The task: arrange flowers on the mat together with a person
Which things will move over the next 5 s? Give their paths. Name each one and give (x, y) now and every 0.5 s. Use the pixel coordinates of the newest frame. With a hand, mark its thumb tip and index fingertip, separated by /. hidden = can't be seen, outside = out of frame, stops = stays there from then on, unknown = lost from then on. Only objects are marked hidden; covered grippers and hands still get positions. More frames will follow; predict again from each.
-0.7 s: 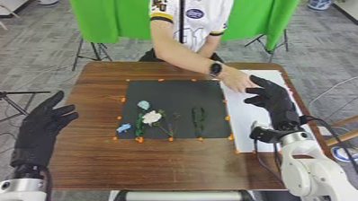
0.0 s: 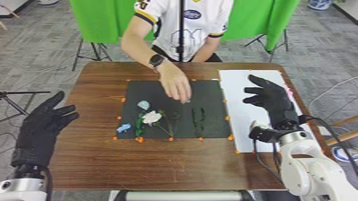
dark blue flower: (186, 100) (176, 107) (171, 111) stops
pink flower: (284, 92) (284, 92) (284, 92) hidden hidden (284, 92) (279, 92) (276, 92) (271, 85) (254, 79) (198, 87)
left robot hand: (78, 115)/(62, 93) (78, 115)/(63, 93) (79, 115)/(64, 93) (80, 116)/(65, 93) (82, 115)/(67, 93) (83, 115)/(69, 93) (85, 114)/(70, 91) (86, 114)/(71, 91) stops
right robot hand: (243, 100)/(249, 77) (243, 101)/(249, 77) (250, 101)/(254, 77) (266, 100)/(265, 77) (274, 98)/(268, 83) (281, 96)/(272, 89) (281, 97)/(275, 95) (281, 98)/(277, 96) (278, 92)/(274, 89) (262, 87)/(258, 83) (209, 92)/(205, 87)
human hand on the left: (189, 97)/(185, 102) (167, 55)/(164, 61) (150, 39)/(147, 44) (139, 60)/(136, 64) stops

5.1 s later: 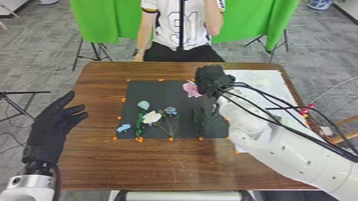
pink flower: (192, 89) (191, 108) stops
cream white flower: (261, 82) (261, 82) (261, 82) (261, 82) hidden (261, 82) (261, 82) (243, 95) (222, 112) (214, 118) (214, 118)
left robot hand: (87, 115)/(73, 92) (88, 116)/(74, 93) (88, 115)/(76, 92) (89, 116)/(76, 94) (89, 118)/(77, 97) (89, 123)/(77, 102) (89, 124)/(77, 103) (91, 123)/(78, 102) stops
right robot hand: (203, 94)/(198, 89) (202, 109)/(197, 104) (205, 108)/(199, 103) (211, 102)/(204, 90) (233, 105)/(230, 84) (244, 116)/(246, 92) (243, 118)/(248, 94) (241, 117)/(246, 93) (239, 116)/(243, 92) stops
human hand on the left: (142, 59)/(139, 64) (142, 59)/(139, 64) (142, 59)/(139, 64) (142, 59)/(139, 64) (142, 59)/(139, 64) (146, 59)/(141, 64) (216, 64)/(222, 61) (228, 83)/(231, 83) (220, 105)/(218, 111) (209, 108)/(219, 106) (143, 45)/(138, 52)

